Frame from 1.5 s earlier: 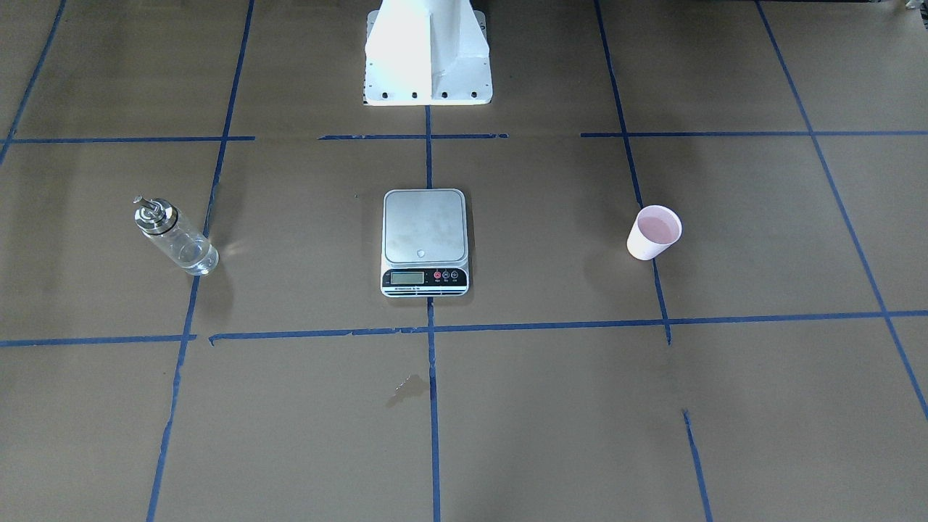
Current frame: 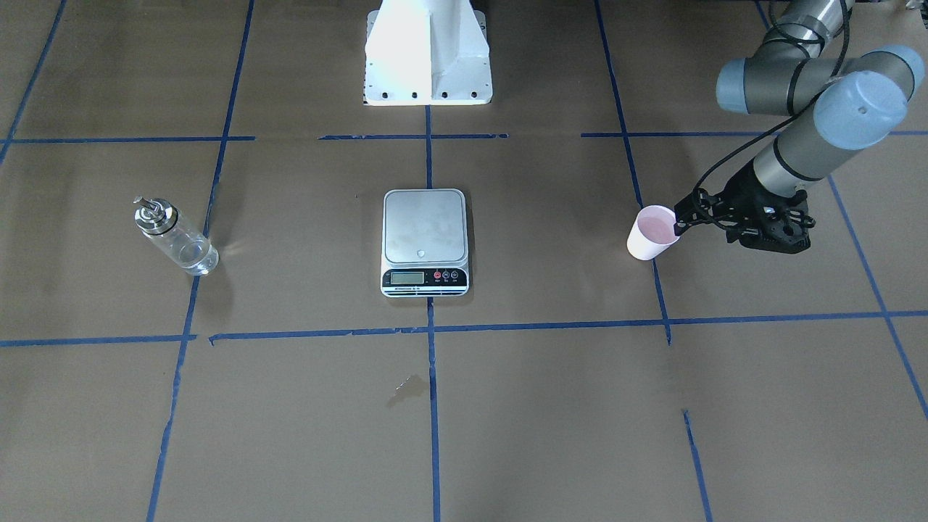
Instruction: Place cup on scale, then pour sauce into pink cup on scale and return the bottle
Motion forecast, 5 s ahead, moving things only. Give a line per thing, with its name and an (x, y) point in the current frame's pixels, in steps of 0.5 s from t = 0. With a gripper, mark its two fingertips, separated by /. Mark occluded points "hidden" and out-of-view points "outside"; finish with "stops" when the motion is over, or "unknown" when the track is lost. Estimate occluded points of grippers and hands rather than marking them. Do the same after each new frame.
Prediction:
pink plastic cup: (654, 232) (641, 231) (629, 231) (589, 226) (467, 208) (434, 210) (421, 219) stops
robot's left gripper: (728, 238)/(679, 231) (706, 232)/(661, 226) (679, 234)/(671, 232) (616, 229)/(614, 229) (487, 205)/(486, 205) (452, 206)/(450, 206) (446, 213)/(445, 213) (455, 217)/(453, 217) (451, 211)/(449, 211) (454, 205)/(439, 207) (474, 195)/(426, 197)
robot's right gripper: outside outside outside outside (4, 204)/outside (121, 166)/(68, 189) (186, 137)/(133, 155) (201, 148)/(148, 161) (202, 159)/(150, 170) (206, 166)/(154, 176) (208, 186)/(156, 194)

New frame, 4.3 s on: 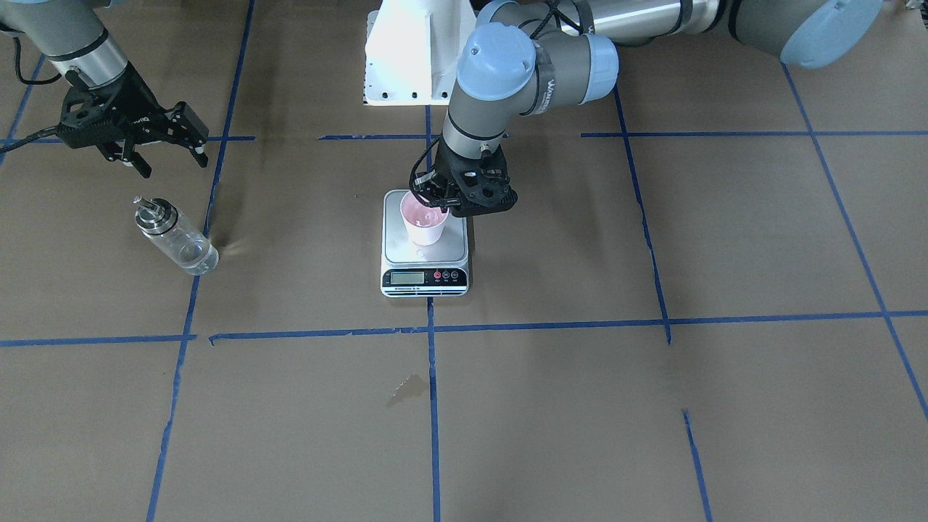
robot's left gripper: (450, 208)/(446, 209) (460, 195)/(425, 197) (511, 207)/(460, 208) (634, 243)/(579, 238) (753, 252)/(692, 239) (804, 258)/(740, 242) (828, 258)/(760, 244) (846, 258)/(775, 244) (862, 257)/(788, 244) stops
robot's right gripper: (205, 163)/(153, 173) (209, 176)/(157, 185) (205, 196)/(152, 202) (207, 208)/(153, 211) (206, 216)/(151, 217) (205, 218)/(149, 221) (206, 225)/(151, 227) (207, 232)/(153, 234) (209, 235)/(153, 237) (213, 238)/(157, 239) (214, 246)/(158, 247)

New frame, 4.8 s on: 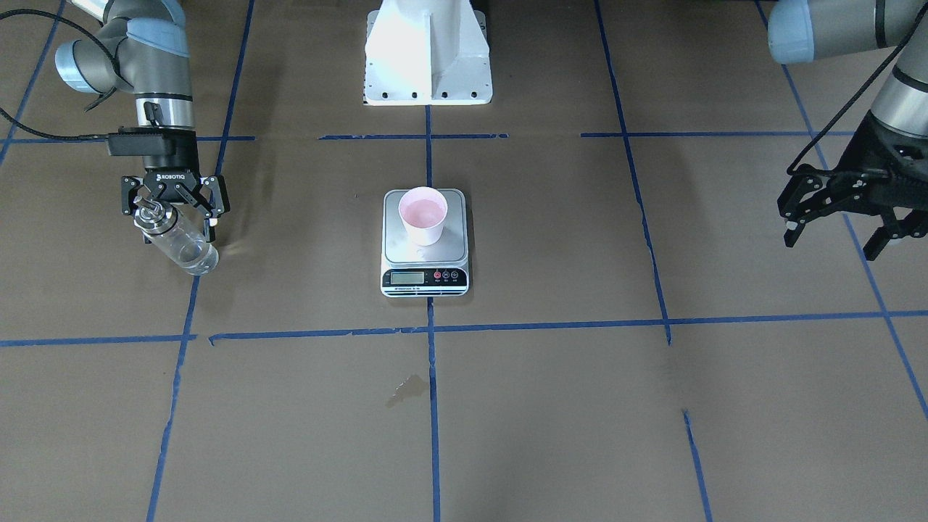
clear glass bottle with metal spout: (178, 238) (178, 238) (179, 238) (190, 239) (200, 240) (230, 238) (271, 228) (305, 210) (318, 201) stops
robot's right gripper: (211, 243)/(155, 244) (215, 249)/(160, 250) (216, 252)/(162, 253) (210, 256)/(171, 258) (216, 258)/(176, 261) (255, 260)/(212, 262) (289, 248)/(246, 245) (330, 228)/(292, 222) (330, 217)/(301, 209) (325, 215)/(306, 206) (322, 214)/(310, 204)

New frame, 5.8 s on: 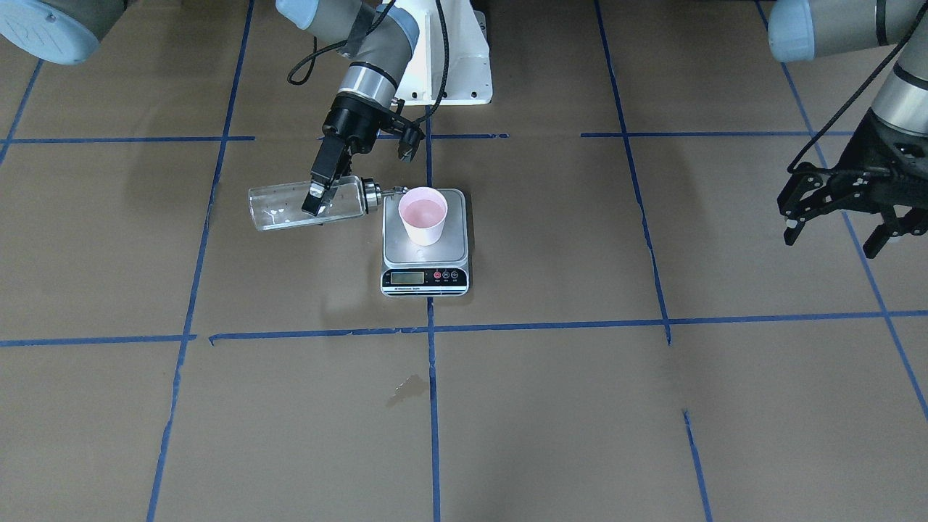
clear glass bottle with metal spout: (316, 202) (316, 201) (315, 200) (315, 199) (318, 199) (320, 200) (307, 195) (278, 184) (245, 188) (210, 202) (189, 211)
robot's right gripper: (315, 222)/(310, 215) (313, 218)/(313, 212) (310, 218)/(312, 213) (309, 219)/(311, 213) (307, 221)/(301, 212) (317, 220)/(296, 207) (322, 216)/(284, 205) (289, 207)/(246, 196) (245, 215)/(204, 210) (210, 226)/(171, 223) (211, 231)/(172, 229)

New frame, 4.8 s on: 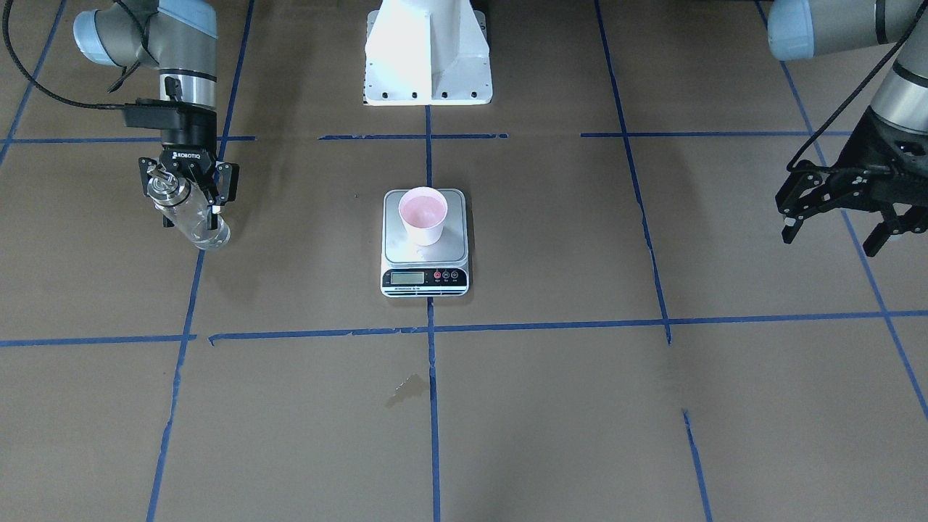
robot's left gripper: (864, 252)/(788, 240) (865, 252)/(788, 239) (865, 251)/(788, 238) (865, 250)/(788, 237) (866, 249)/(788, 237) (866, 250)/(789, 237) (866, 250)/(789, 237) (866, 250)/(789, 237) (866, 249)/(790, 237) (865, 246)/(794, 233) outside/(883, 232)
robot's right gripper: (211, 229)/(172, 227) (212, 233)/(173, 230) (212, 235)/(174, 232) (214, 234)/(175, 231) (222, 229)/(169, 226) (231, 222)/(178, 219) (234, 202)/(183, 201) (234, 171)/(183, 167) (192, 155)/(138, 152) (78, 175)/(20, 174) outside

